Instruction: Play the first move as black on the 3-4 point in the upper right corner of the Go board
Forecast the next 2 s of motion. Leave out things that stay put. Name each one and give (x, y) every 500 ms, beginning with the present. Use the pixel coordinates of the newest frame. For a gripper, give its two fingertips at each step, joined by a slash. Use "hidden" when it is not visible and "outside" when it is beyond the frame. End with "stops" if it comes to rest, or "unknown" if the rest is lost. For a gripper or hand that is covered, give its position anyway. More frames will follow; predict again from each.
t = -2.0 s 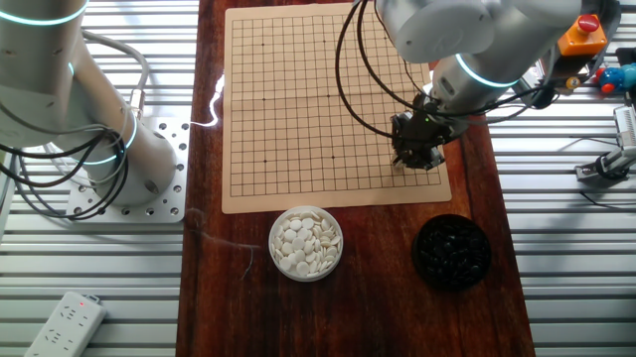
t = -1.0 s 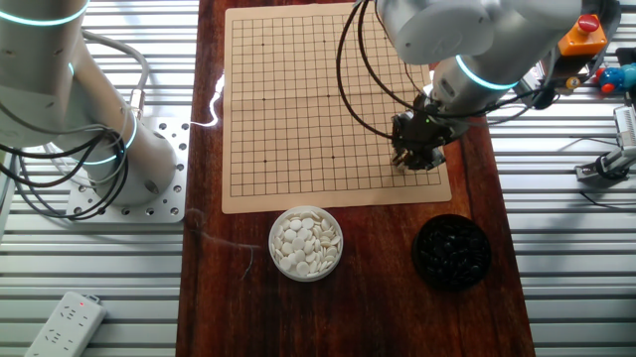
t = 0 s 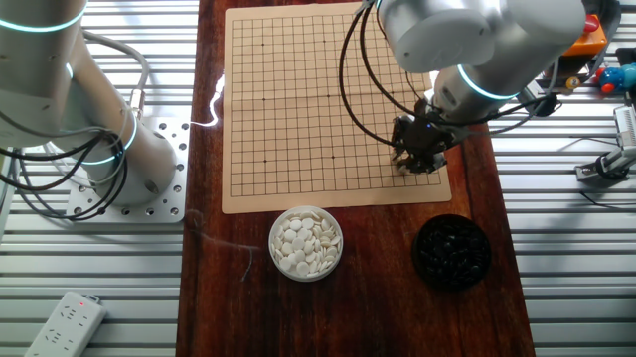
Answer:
gripper: (397, 161)/(402, 169) (399, 161)/(405, 169) (398, 156)/(409, 172) (407, 153)/(413, 160) (413, 142)/(413, 142)

